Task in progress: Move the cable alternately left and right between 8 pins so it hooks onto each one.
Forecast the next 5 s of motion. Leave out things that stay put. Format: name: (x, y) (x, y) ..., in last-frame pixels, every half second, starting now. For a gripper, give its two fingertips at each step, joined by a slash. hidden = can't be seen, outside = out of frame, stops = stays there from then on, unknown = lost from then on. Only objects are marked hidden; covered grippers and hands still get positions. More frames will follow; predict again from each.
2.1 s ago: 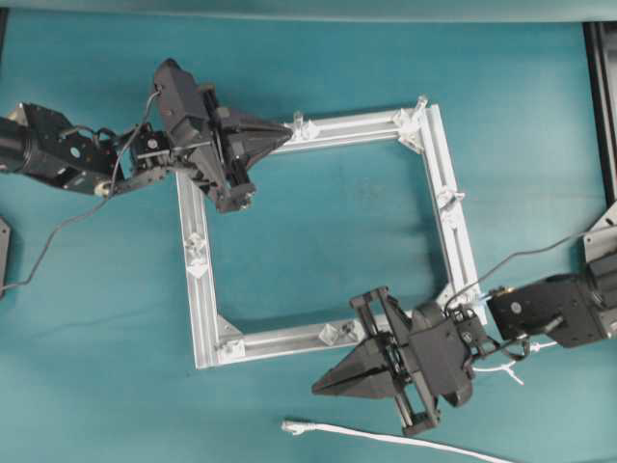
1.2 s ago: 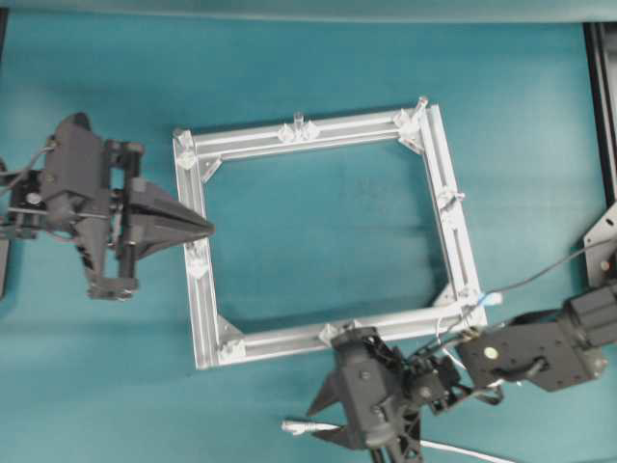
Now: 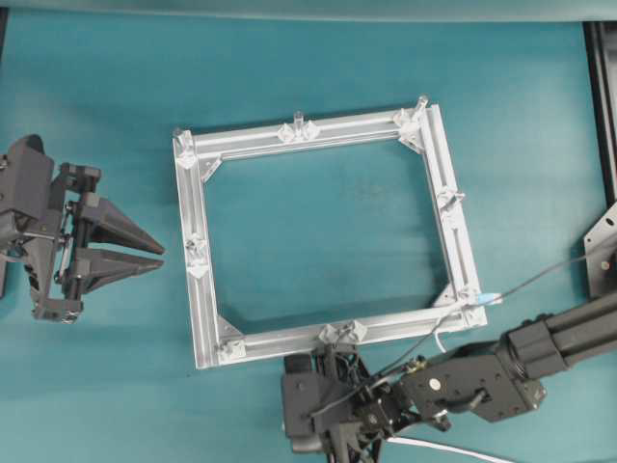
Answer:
white cable: (443, 447) (458, 442) (501, 417) (494, 382) (466, 390) (459, 383) (462, 369) (443, 357) (430, 364) (423, 366) (412, 358)
left gripper: (164, 250)/(164, 262) (155, 253)/(155, 265) (142, 254)/(142, 268) (100, 255)/(98, 268) (65, 255)/(62, 269) stops
right gripper: (309, 423)/(309, 431) (323, 421)/(323, 429) (402, 378)/(399, 385) (385, 300)/(380, 307) (321, 264)/(315, 271) (293, 290)/(287, 297) (266, 349)/(260, 355) (267, 410)/(263, 417) (215, 451)/(210, 458) (173, 380)/(167, 387) (169, 340)/(163, 346)

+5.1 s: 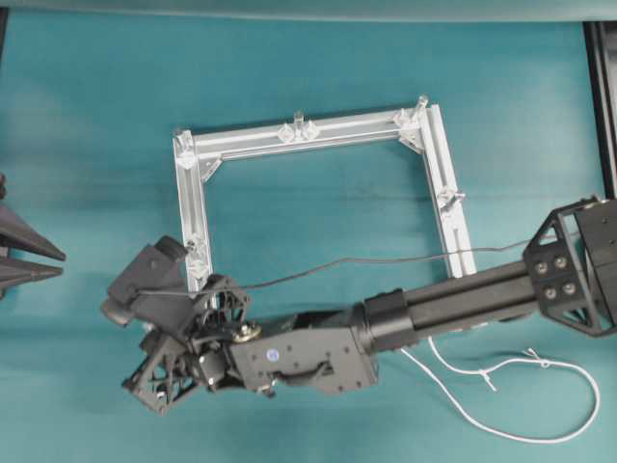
white cable: (410, 356) (410, 354) (401, 350) (385, 343) (368, 336) (354, 330) (339, 326) (329, 327) (322, 328) (314, 330) (308, 331)
right gripper: (170, 334)/(164, 340) (213, 283)/(207, 290) (251, 250)/(245, 257) (246, 216)/(240, 223) (209, 190)/(203, 197) (170, 185)/(164, 192) (145, 169)/(139, 176) (154, 148)/(148, 155) (174, 125)/(168, 131) (194, 110)/(189, 117) (222, 139)/(217, 146)

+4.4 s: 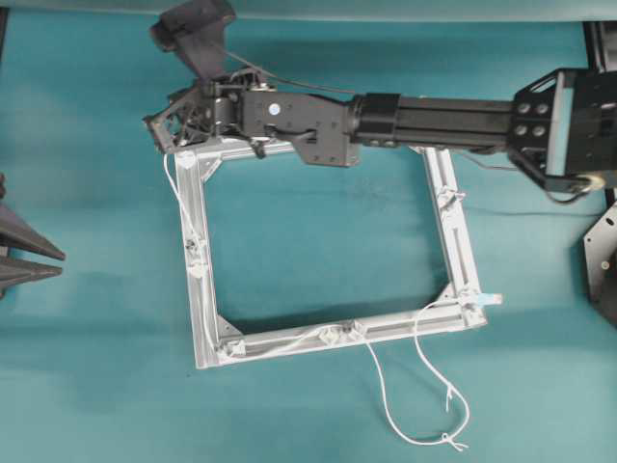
white cable: (315, 330) (309, 331) (302, 332) (296, 332) (294, 333) (294, 333) (294, 333) (291, 334) (240, 306) (203, 275) (200, 259)
right gripper: (190, 105)/(184, 112) (217, 134)/(212, 141) (246, 163)/(241, 170) (280, 191)/(275, 198) (300, 206)/(295, 213) (287, 214)/(282, 221) (278, 216)/(273, 223) (312, 207)/(307, 214) (367, 170)/(362, 177) (404, 140)/(400, 147) (432, 129)/(427, 136)

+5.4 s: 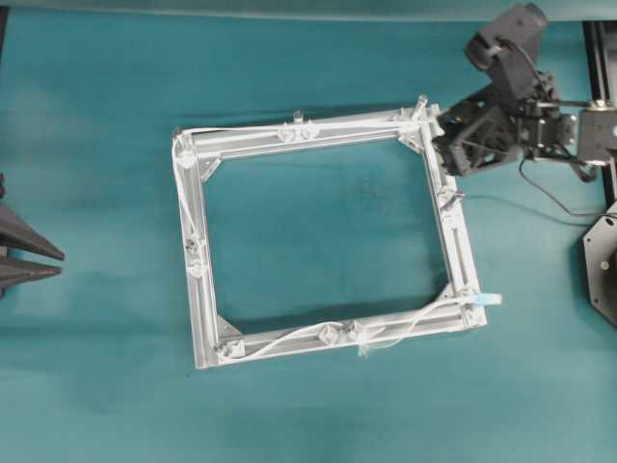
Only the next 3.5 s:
right gripper: (458, 126)/(453, 133) (471, 98)/(466, 105) (460, 85)/(455, 92) (463, 104)/(458, 111) (464, 108)/(458, 113) (464, 120)/(457, 124) (462, 133)/(455, 137) (461, 146)/(454, 150)

